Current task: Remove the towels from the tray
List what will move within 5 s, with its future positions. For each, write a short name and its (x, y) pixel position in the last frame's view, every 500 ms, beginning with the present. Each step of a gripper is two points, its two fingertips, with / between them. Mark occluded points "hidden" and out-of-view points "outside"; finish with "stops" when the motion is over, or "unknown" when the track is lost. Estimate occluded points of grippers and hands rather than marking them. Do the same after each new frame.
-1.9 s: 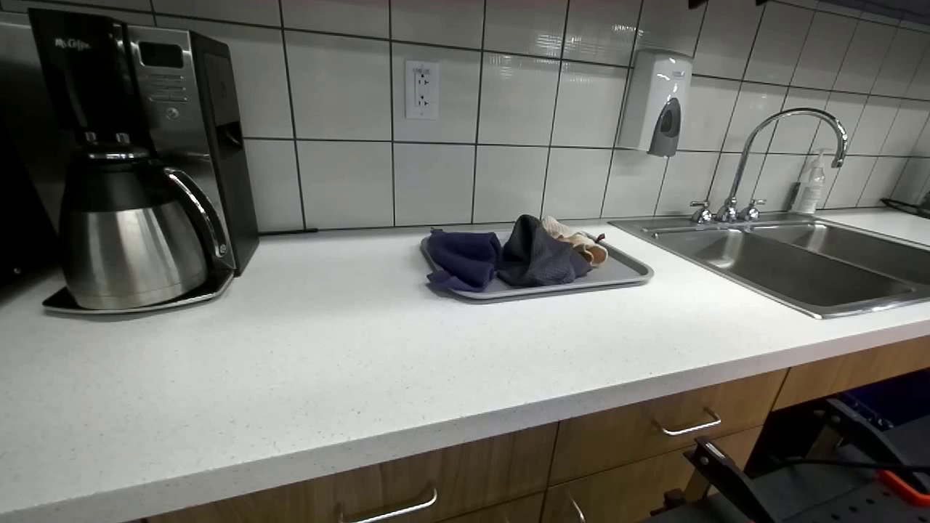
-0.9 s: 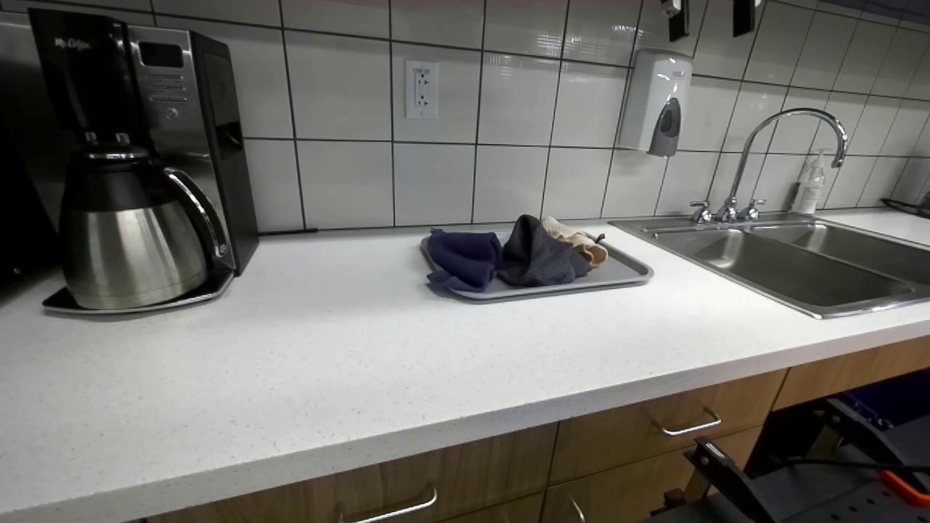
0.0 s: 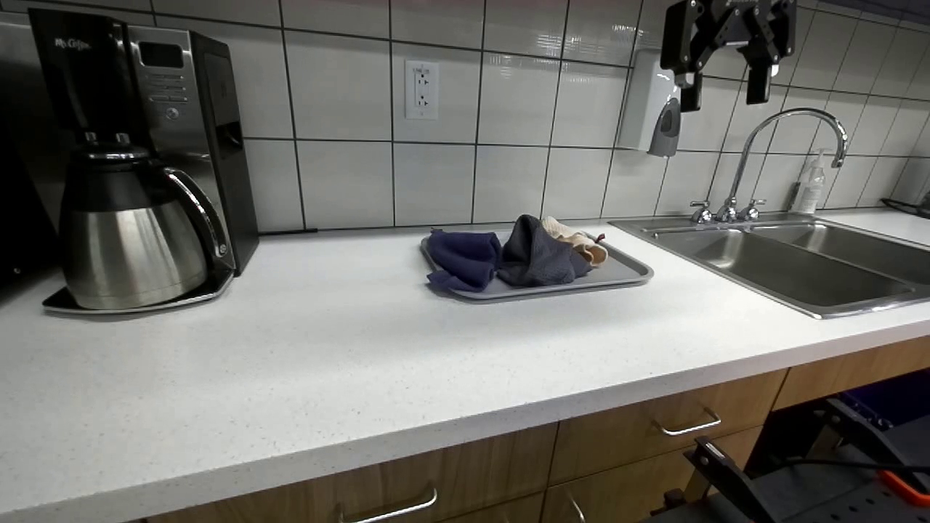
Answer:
gripper: (752, 104)/(694, 111) (739, 146)/(679, 153) (714, 171)/(657, 175) (680, 198)/(628, 202) (647, 213)/(598, 216) (609, 223)/(563, 228) (579, 234)/(536, 240) (571, 240)/(530, 246) (564, 248)/(524, 255) (549, 258)/(528, 262) (542, 259)/(539, 260)

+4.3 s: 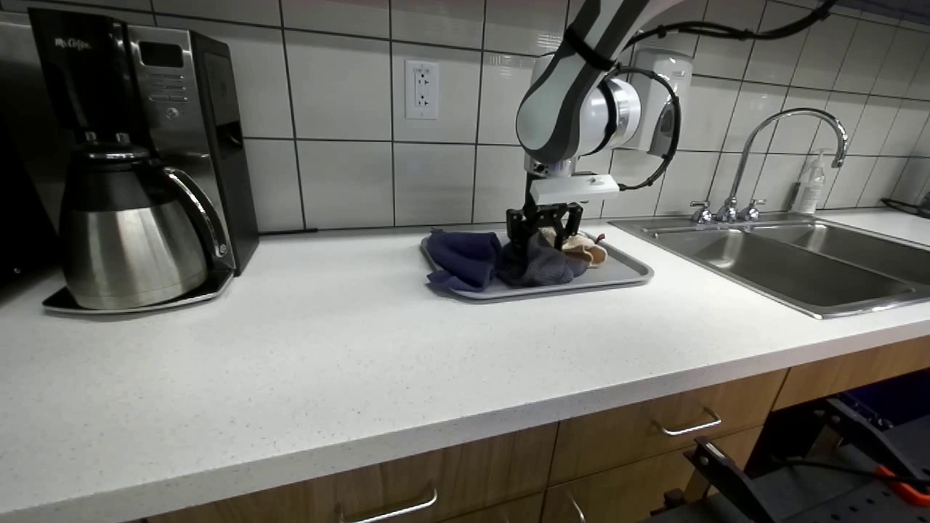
dark gray towel: (539, 257) (538, 257) (536, 257) (542, 255) (548, 252) (559, 247) (573, 247) (590, 265) (603, 277) (608, 289) (609, 301)
gripper: (555, 254)/(524, 260) (544, 260)/(536, 262) (545, 258)/(542, 258) (555, 255)/(552, 256) (568, 247)/(565, 248) (583, 235)/(580, 235) (599, 229)/(596, 229) (619, 239)/(615, 239) (636, 258)/(632, 258) (640, 275)/(636, 275) (640, 288)/(633, 289)

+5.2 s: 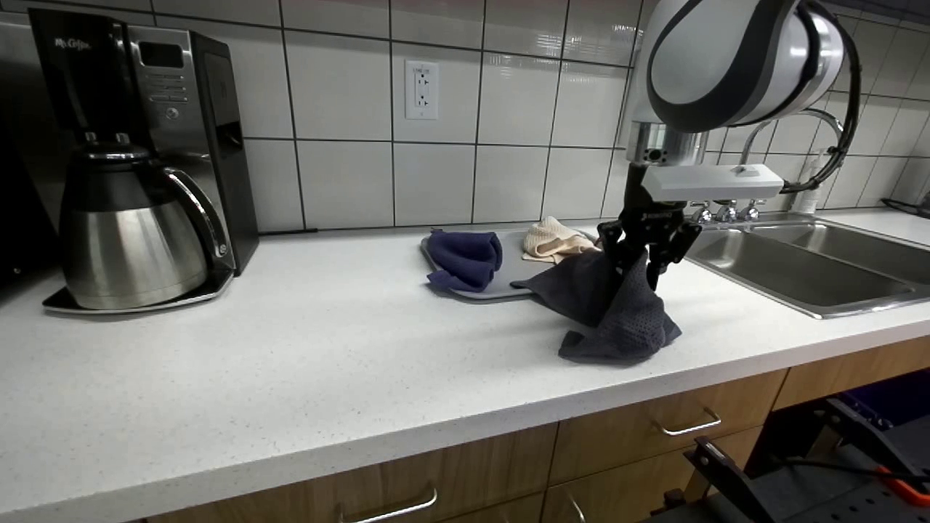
gripper: (647, 288)/(626, 290) (659, 268)/(609, 272) (658, 244)/(604, 247) (647, 222)/(595, 224) (632, 220)/(583, 221) (616, 229)/(571, 231) (598, 231)/(557, 234) (582, 231)/(543, 234) (577, 236)/(539, 240) (572, 242)/(538, 245) (560, 245)/(548, 246)

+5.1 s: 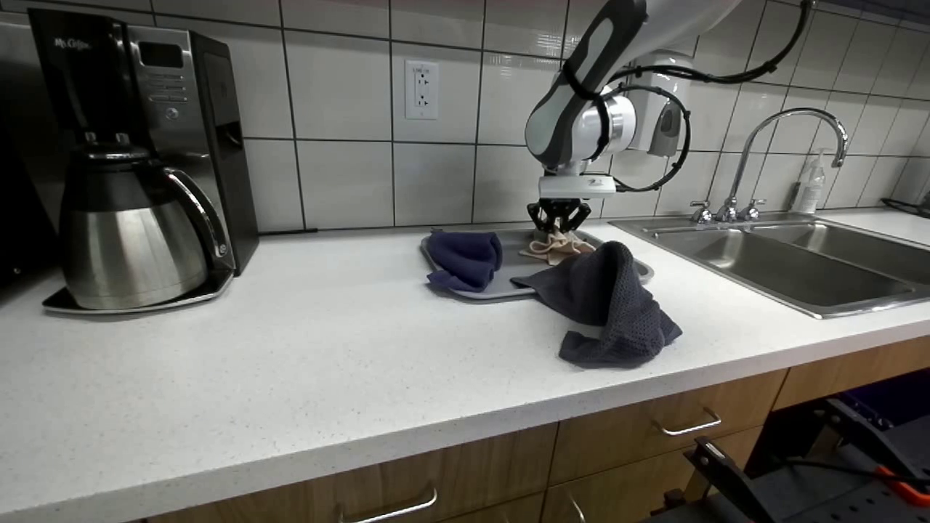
cream towel: (561, 247) (564, 247) (572, 246) (589, 243) (609, 241) (632, 248) (654, 254) (671, 261) (688, 267) (699, 272) (699, 274)
gripper: (559, 245)/(550, 245) (562, 245)/(557, 245) (572, 243)/(567, 244) (590, 236)/(585, 237) (606, 229)/(601, 229) (628, 234)/(623, 234) (654, 244)/(649, 244) (676, 253)/(670, 253) (692, 260)/(686, 260) (703, 262)/(684, 262) (710, 253)/(666, 254)

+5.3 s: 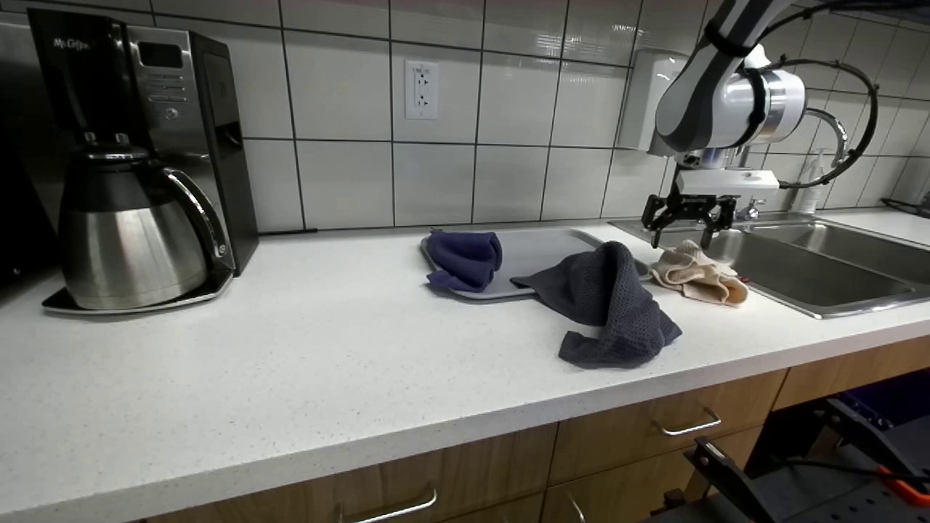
gripper: (702, 247)/(657, 247) (683, 233)/(638, 234) (646, 222)/(603, 223) (608, 218)/(567, 219) (577, 213)/(536, 214) (562, 207)/(522, 210) (540, 203)/(502, 208) (517, 213)/(481, 220) (510, 231)/(478, 244) (504, 234)/(477, 250) (489, 235)/(462, 252)

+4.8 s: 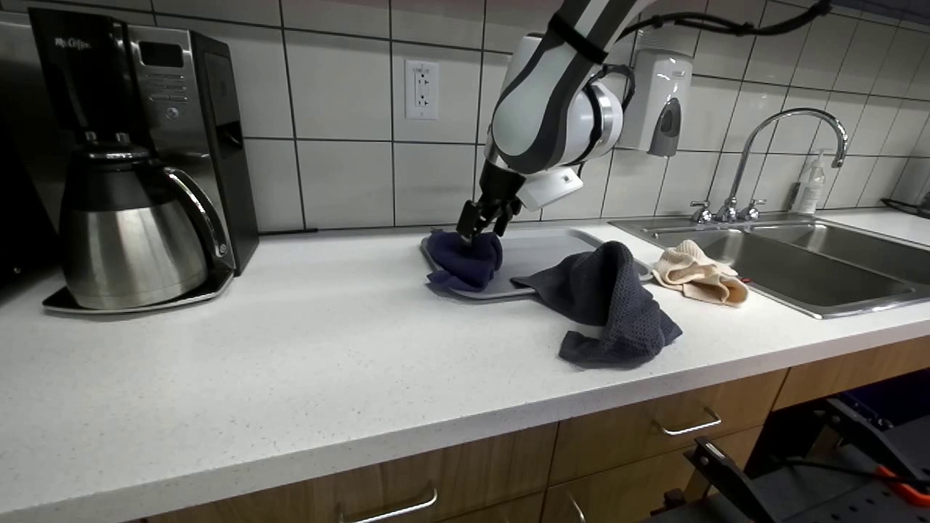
navy blue towel: (464, 260) (464, 260) (464, 259) (468, 256) (470, 252) (467, 246) (458, 241) (443, 241) (426, 245) (405, 254) (387, 265)
gripper: (495, 234)/(468, 250) (482, 238)/(456, 255) (473, 246)/(458, 256) (472, 250)/(468, 251) (476, 242)/(473, 244) (474, 232)/(471, 234) (462, 222)/(459, 223) (447, 216)/(444, 218) (433, 217)/(430, 219) (409, 225)/(405, 227) (395, 240)/(390, 242)

